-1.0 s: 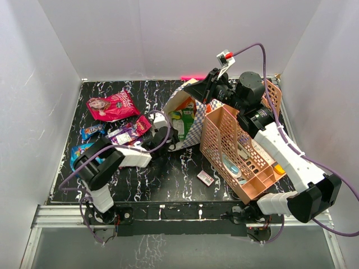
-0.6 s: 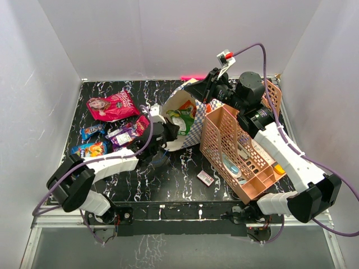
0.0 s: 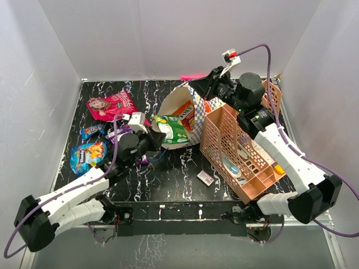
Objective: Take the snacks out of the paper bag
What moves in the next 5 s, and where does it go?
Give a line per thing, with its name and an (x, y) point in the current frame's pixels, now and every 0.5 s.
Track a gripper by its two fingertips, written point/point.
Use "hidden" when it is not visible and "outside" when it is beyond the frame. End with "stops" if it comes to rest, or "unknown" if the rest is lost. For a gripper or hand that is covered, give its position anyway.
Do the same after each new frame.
checkered paper bag: (186, 115) (184, 115) (183, 115) (182, 116) (176, 120) (172, 129) (173, 128) (174, 127) (175, 127) stops
green snack packet: (171, 129) (153, 127) (123, 118) (114, 124) (114, 131) stops
orange Fox's candy packet: (186, 115) (187, 116) (187, 116) (186, 117) (179, 121) (169, 129) (168, 128) (169, 128) (169, 128) (169, 126) (169, 125)
robot's left gripper: (165, 133)/(165, 133) (144, 132)/(145, 132) (120, 117)/(121, 116) (114, 121)/(115, 120) (105, 132)/(121, 124) (122, 123)/(139, 119) (136, 111)/(153, 115) (181, 136)/(187, 151) (179, 133)/(184, 149) (177, 130)/(180, 146) (176, 122)/(177, 133)
robot's right gripper: (189, 81)/(190, 81) (195, 80)/(195, 80) (195, 82)/(196, 81) (193, 85)/(194, 85) (174, 111)/(174, 111) (174, 106)/(174, 105) (179, 90)/(180, 90) (180, 88)/(180, 88) (181, 88)/(181, 88) stops

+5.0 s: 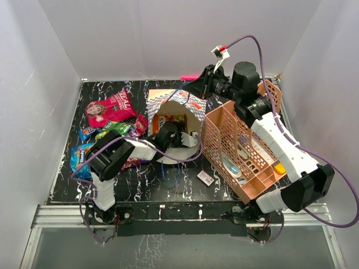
checkered paper bag: (176, 124) (178, 119) (179, 117) (174, 114) (179, 106) (191, 97) (188, 100) stops
orange Fox's candy packet: (169, 125) (170, 120) (179, 130) (170, 115) (156, 98) (138, 91) (119, 90) hidden hidden hidden (105, 126)
robot's left gripper: (176, 122)/(178, 134) (176, 122)/(176, 123) (179, 129)/(179, 129) (158, 110)/(159, 111) (149, 105)/(150, 105) (135, 87)/(136, 88) (114, 92)/(115, 92) (106, 110)/(106, 110) (112, 121)/(113, 121) (107, 103)/(128, 102) (91, 66)/(121, 73)
robot's right gripper: (183, 86)/(183, 86) (183, 86)/(183, 86) (184, 78)/(185, 78) (174, 67)/(175, 67) (199, 46)/(199, 46) (210, 67)/(210, 67) (208, 66)/(213, 69) (215, 65)/(229, 67) (228, 85)/(246, 81) (241, 95)/(263, 92) (276, 84)/(307, 81)

